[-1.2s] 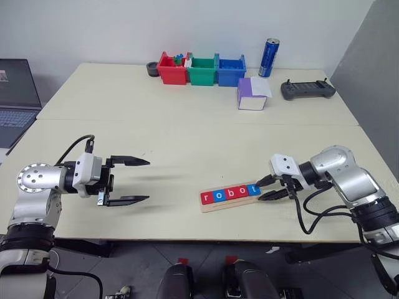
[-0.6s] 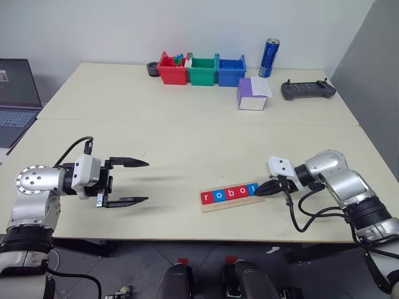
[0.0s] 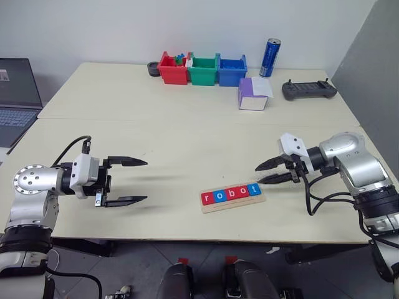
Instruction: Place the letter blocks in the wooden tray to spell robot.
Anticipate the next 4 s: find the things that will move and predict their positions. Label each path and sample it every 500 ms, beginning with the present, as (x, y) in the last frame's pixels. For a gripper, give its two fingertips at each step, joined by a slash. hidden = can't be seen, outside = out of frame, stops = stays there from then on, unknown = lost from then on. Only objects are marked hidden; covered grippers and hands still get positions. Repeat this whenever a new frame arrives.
wooden tray: (232, 196) (232, 196) (232, 196) (231, 192) (230, 186) stops
red letter r block: (207, 198) (207, 198) (207, 198) (207, 191) (207, 182) (207, 185) stops
blue letter o block: (219, 196) (219, 196) (219, 196) (219, 190) (218, 183) stops
red letter b block: (231, 194) (231, 194) (231, 194) (230, 189) (230, 184) stops
left gripper: (148, 163)/(148, 197) (148, 162)/(148, 196) (149, 163)/(148, 197) (149, 165)/(148, 199) (149, 166)/(148, 199) (150, 163)/(150, 197) (141, 145)/(144, 178) (133, 128)/(139, 159) (124, 116)/(133, 147)
right gripper: (255, 170)/(257, 182) (249, 176)/(255, 201) (246, 179)/(252, 204) (246, 179)/(249, 201) (247, 176)/(247, 198) (247, 178)/(249, 200) (265, 171)/(267, 195) (283, 164)/(285, 191) (302, 158)/(304, 186)

